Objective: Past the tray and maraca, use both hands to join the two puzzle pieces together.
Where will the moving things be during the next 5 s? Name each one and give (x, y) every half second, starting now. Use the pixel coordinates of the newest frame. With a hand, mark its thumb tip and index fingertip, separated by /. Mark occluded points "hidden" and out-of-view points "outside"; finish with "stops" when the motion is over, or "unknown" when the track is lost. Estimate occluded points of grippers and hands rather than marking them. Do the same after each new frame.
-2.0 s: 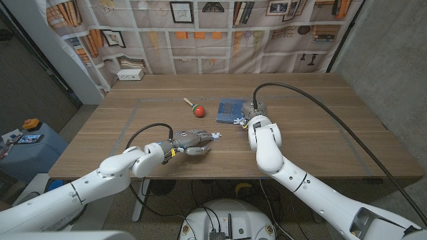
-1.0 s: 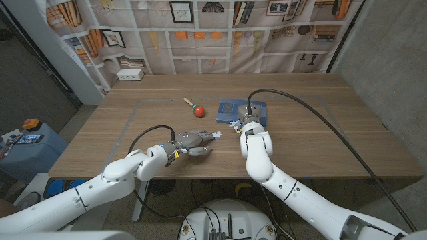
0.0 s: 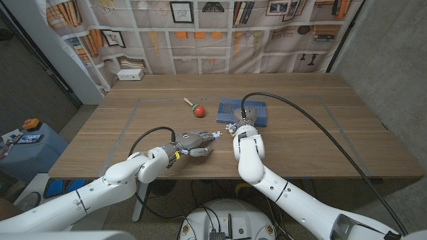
pale blue puzzle piece: (231, 127) (228, 129) (226, 132) stops
right robot hand: (234, 127)/(235, 124) (231, 129)/(232, 126) (229, 132)/(231, 128) stops

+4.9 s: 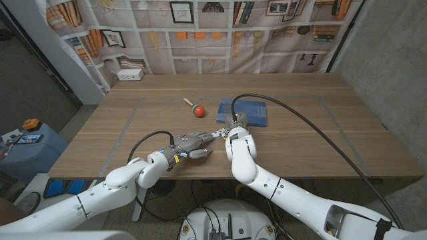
right robot hand: (226, 132)/(228, 128) (226, 131)/(228, 128) (226, 131)/(228, 128) (225, 131)/(227, 128) (225, 130)/(227, 128) (225, 130)/(227, 127) (223, 130)/(227, 125) (222, 128)/(226, 120) (219, 125)/(225, 114) (219, 125)/(228, 114) (220, 124)/(231, 113)

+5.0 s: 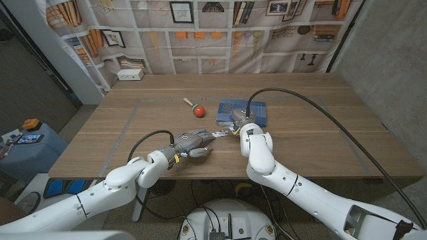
right robot hand: (220, 124)/(231, 113) (220, 125)/(232, 113) (220, 127)/(232, 113) (219, 129)/(232, 111) (220, 130)/(234, 112) stops

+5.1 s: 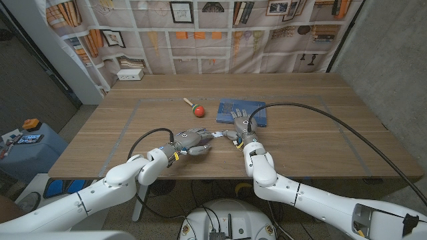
right robot hand: (222, 132)/(232, 112) (220, 130)/(231, 110) (220, 130)/(230, 111) (221, 132)/(231, 112) (221, 133)/(231, 112) (222, 133)/(232, 113) (222, 133)/(232, 113) (222, 132)/(232, 112) (220, 131)/(230, 110) (218, 126)/(230, 106) (217, 121)/(230, 101)

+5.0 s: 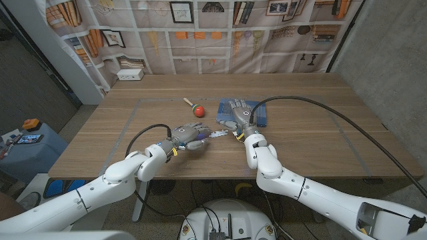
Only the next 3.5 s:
left robot hand: (208, 140)/(211, 130) (206, 135)/(209, 123) (205, 127)/(207, 117) (203, 120)/(204, 111) (201, 114)/(201, 104) (199, 108)/(198, 99) (196, 103)/(195, 94) (194, 98)/(192, 90)
right robot hand: (217, 121)/(230, 101) (221, 118)/(232, 98) (222, 114)/(235, 95) (227, 110)/(240, 93) (231, 106)/(244, 91) (235, 102)/(248, 89) (239, 98)/(251, 87) (243, 94)/(254, 85)

